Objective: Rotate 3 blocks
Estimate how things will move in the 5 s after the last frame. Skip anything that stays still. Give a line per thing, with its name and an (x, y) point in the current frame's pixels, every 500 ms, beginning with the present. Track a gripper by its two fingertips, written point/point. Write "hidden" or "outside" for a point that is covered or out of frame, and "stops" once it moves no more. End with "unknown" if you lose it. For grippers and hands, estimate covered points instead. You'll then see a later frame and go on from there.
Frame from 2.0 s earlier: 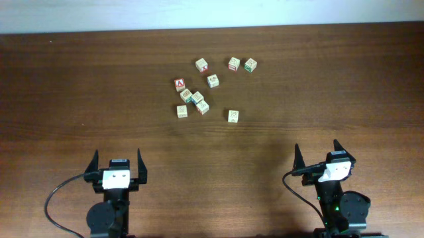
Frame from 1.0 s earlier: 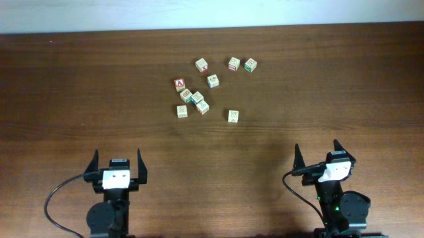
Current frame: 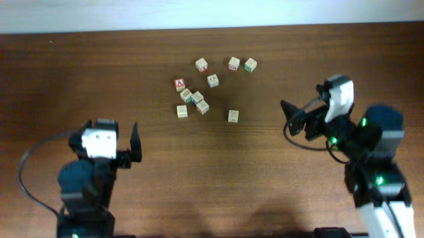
wooden block with blue D: (233, 116) (233, 116) (233, 116) (237, 123) (240, 130) (241, 133) stops
wooden block with red side: (203, 107) (203, 107) (203, 107) (203, 107) (203, 107) hidden hidden hidden (211, 116) hidden (223, 136)
robot's left gripper: (94, 124)/(134, 126) (117, 85)/(151, 89) stops
robot's right gripper: (283, 104)/(314, 88) (227, 94)/(249, 87) (221, 105)/(241, 106) (228, 115)/(238, 116) (234, 125)/(243, 125) (229, 128)/(248, 125) (196, 112)/(213, 99) (200, 108)/(207, 104) (200, 107)/(218, 103) (204, 114)/(211, 112) (219, 134)/(226, 133)

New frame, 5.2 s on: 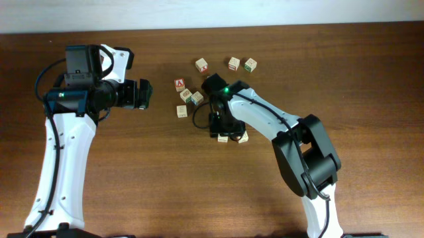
wooden block with blue D: (242, 136) (242, 136) (242, 136) (242, 136) (242, 136) (242, 136) (240, 137) (230, 137) stops
pale wooden letter block: (182, 111) (188, 116) (198, 124) (208, 131) (214, 135) (214, 135) (214, 135) (210, 135) stops
robot's left gripper: (118, 85)/(151, 89) (118, 85)/(151, 89) (118, 85)/(151, 89) (119, 85)/(151, 89) (119, 85)/(152, 89) (166, 105)/(169, 106) (200, 129)/(200, 129) (214, 136)/(214, 136) (160, 99)/(160, 99) (154, 98)/(154, 98) (154, 98)/(154, 98)
robot's right gripper: (216, 135)/(230, 134) (175, 105)/(194, 101) (180, 108)/(188, 107) (204, 131)/(214, 129) (220, 109)/(236, 106) (247, 129)/(259, 128) (253, 141)/(258, 142) (235, 139)/(241, 139) (212, 113)/(217, 112) (207, 122)/(207, 122) (209, 126)/(209, 126)

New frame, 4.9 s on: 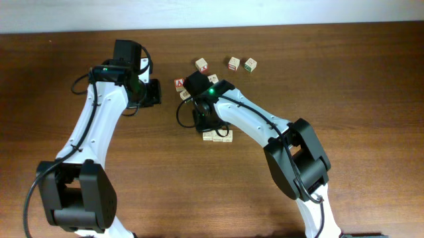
wooden block with blue D: (227, 136) (227, 136) (227, 136) (227, 136) (228, 136) (231, 136) (230, 136) (230, 136) (228, 134) (223, 130) (219, 129)
wooden block with red side: (217, 136) (217, 136) (217, 136) (217, 136) (219, 136) (221, 136) (220, 136) (220, 136) (218, 135) (214, 132) (209, 131)
robot's left gripper: (154, 98)/(154, 98) (154, 100)/(154, 100) (188, 126)/(188, 126) (201, 134)/(201, 134) (203, 135)/(203, 135) (206, 136)/(206, 136) (206, 136)/(206, 136) (205, 135)/(205, 135) (205, 135)/(205, 135) (200, 136)/(200, 136) (198, 136)/(198, 136)
robot's right gripper: (209, 126)/(209, 126) (215, 112)/(215, 112) (242, 121)/(242, 121) (245, 125)/(245, 125) (243, 130)/(243, 130) (243, 135)/(243, 135) (238, 135)/(238, 135) (236, 136)/(236, 136) (235, 136)/(235, 136) (224, 128)/(224, 128) (221, 127)/(222, 127)

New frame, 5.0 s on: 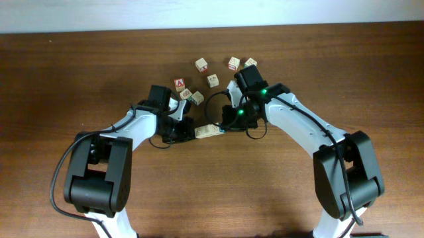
wooden block with blue D: (219, 129) (215, 128) (210, 127) (207, 129) stops
robot's left gripper: (198, 136)/(198, 136) (198, 136)/(198, 136) (200, 136)/(200, 136) (198, 137)/(198, 137) (180, 115)/(180, 115) (144, 87)/(158, 87) (117, 91)/(155, 91) stops
robot's right gripper: (221, 128)/(222, 128) (217, 127)/(217, 127) (210, 126)/(210, 126) (206, 128)/(206, 128) (210, 126)/(212, 126) (225, 96)/(234, 94) (319, 135)/(364, 120) (346, 112)/(398, 110) (308, 136)/(345, 133) (297, 144)/(332, 141) (297, 144)/(332, 141)

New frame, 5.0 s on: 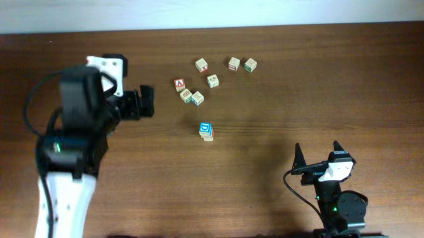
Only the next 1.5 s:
robot's left gripper: (114, 88)/(152, 88) (103, 137)/(143, 140) (108, 149)/(145, 151) (107, 149)/(144, 151)

